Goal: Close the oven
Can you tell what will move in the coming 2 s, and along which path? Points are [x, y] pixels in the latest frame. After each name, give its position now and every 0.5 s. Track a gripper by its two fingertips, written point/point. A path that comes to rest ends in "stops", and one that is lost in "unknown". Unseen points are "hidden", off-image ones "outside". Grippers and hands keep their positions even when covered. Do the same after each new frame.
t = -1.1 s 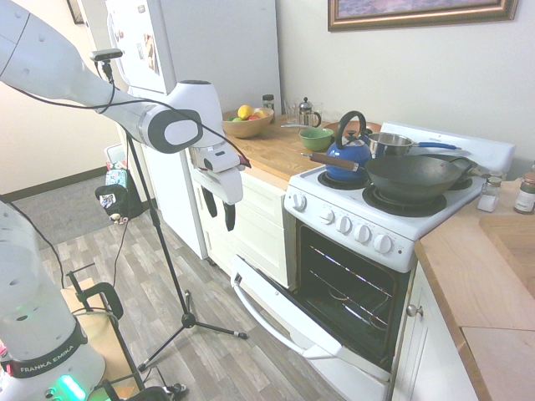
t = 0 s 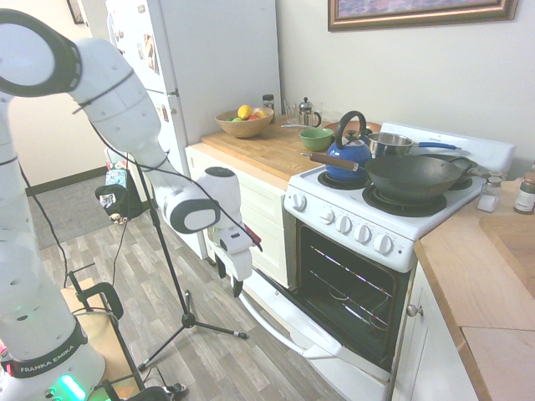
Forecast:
white oven door: [308, 324] [313, 321] [317, 319] [329, 311] [337, 305]
gripper: [241, 300]/[228, 283] [265, 315]/[251, 299] [278, 311]/[262, 297] [290, 282]/[273, 271] [309, 268]/[292, 259]

